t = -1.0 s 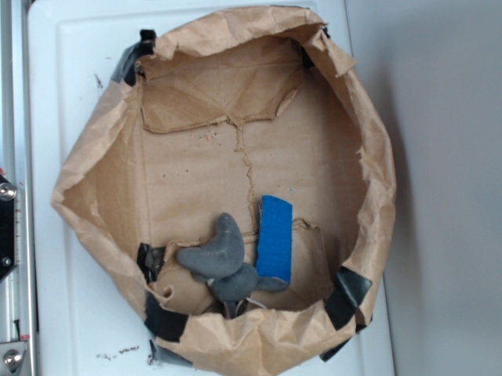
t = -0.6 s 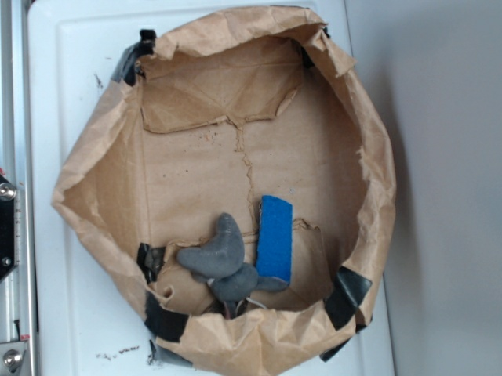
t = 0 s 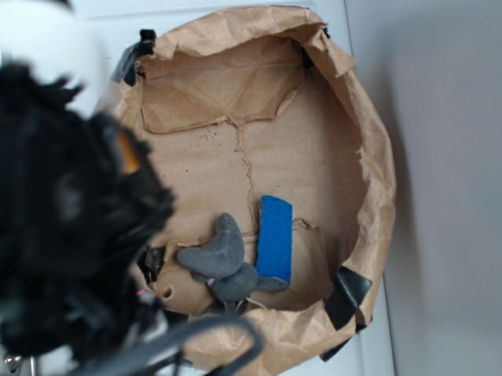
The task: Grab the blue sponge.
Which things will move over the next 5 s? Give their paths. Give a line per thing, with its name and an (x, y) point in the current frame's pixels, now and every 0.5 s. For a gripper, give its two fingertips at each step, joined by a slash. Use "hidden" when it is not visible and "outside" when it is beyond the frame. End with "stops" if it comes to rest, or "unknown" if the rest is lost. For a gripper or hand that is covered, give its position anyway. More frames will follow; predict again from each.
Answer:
gray plush toy: (227, 265) (227, 265) (227, 265) (227, 265) (227, 265) (227, 265) (227, 265) hidden hidden hidden (221, 278)
black robot gripper: (129, 184)/(114, 255) (196, 169)/(190, 242) (235, 161)/(235, 235) (248, 157)/(248, 232) (263, 161)/(282, 223) (271, 163)/(291, 224) (264, 182)/(289, 234) (247, 216)/(287, 251) (237, 227)/(278, 258) (220, 218)/(261, 257) (244, 213)/(287, 240)

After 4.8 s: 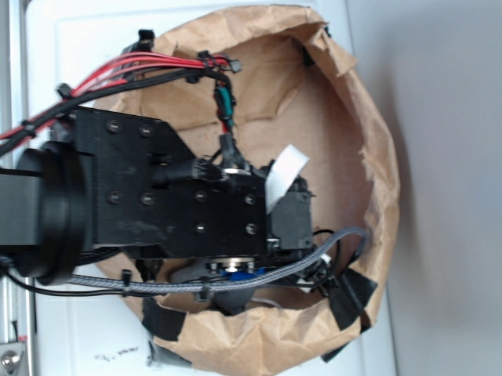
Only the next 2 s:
black robot gripper: (234, 204)/(278, 239) (253, 222)/(295, 240) (245, 214)/(286, 231) (236, 207)/(277, 223) (231, 202)/(272, 218)

